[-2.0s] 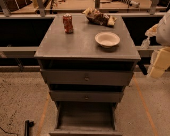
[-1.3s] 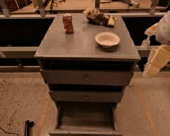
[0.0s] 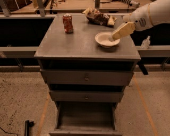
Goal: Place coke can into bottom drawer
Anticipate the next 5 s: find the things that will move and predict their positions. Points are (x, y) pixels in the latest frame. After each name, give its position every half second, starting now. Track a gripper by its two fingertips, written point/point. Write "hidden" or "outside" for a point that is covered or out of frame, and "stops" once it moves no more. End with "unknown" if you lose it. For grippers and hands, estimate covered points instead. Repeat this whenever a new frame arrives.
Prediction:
robot gripper: (110, 39)/(112, 36) (97, 41)/(99, 37) (81, 41)/(83, 38) (71, 40)/(73, 37) (66, 37)/(68, 34) (64, 35)/(67, 32) (62, 32)/(65, 29) (60, 29)/(65, 24) (58, 26)/(65, 19) (61, 24)/(65, 19) (64, 23)/(67, 18)

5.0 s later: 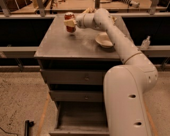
red coke can: (70, 22) (76, 21) (78, 26) (77, 29) (76, 32) (75, 35) (76, 41) (75, 41) (74, 43) (70, 54) (68, 64)
robot gripper: (64, 23)/(67, 18) (69, 21)/(73, 16) (71, 26)/(74, 20) (69, 29)/(73, 23) (68, 32)/(72, 26) (67, 36)/(71, 29) (67, 41)/(71, 34) (67, 42)/(71, 35) (65, 44)/(69, 36) (61, 55)/(66, 47) (59, 66)/(65, 56)

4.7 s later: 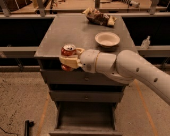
red coke can: (69, 57) (67, 67) (66, 76) (66, 86) (68, 97) (71, 105) (72, 110) (74, 113) (77, 116) (77, 118) (77, 116)
robot gripper: (60, 59)/(65, 50) (59, 69)/(65, 59) (58, 79)/(65, 69) (58, 89)/(65, 78) (60, 101)/(67, 89) (64, 110)/(70, 98) (66, 115)/(72, 103) (69, 118)/(74, 106) (72, 120)/(77, 110) (73, 122)/(77, 111) (73, 120)/(76, 110)

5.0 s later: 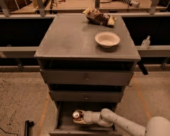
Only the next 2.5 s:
robot gripper: (73, 120)/(76, 110) (73, 118)/(76, 109) (74, 120)/(78, 109) (75, 123)/(81, 108) (76, 126)/(84, 108) (82, 120)/(86, 112)

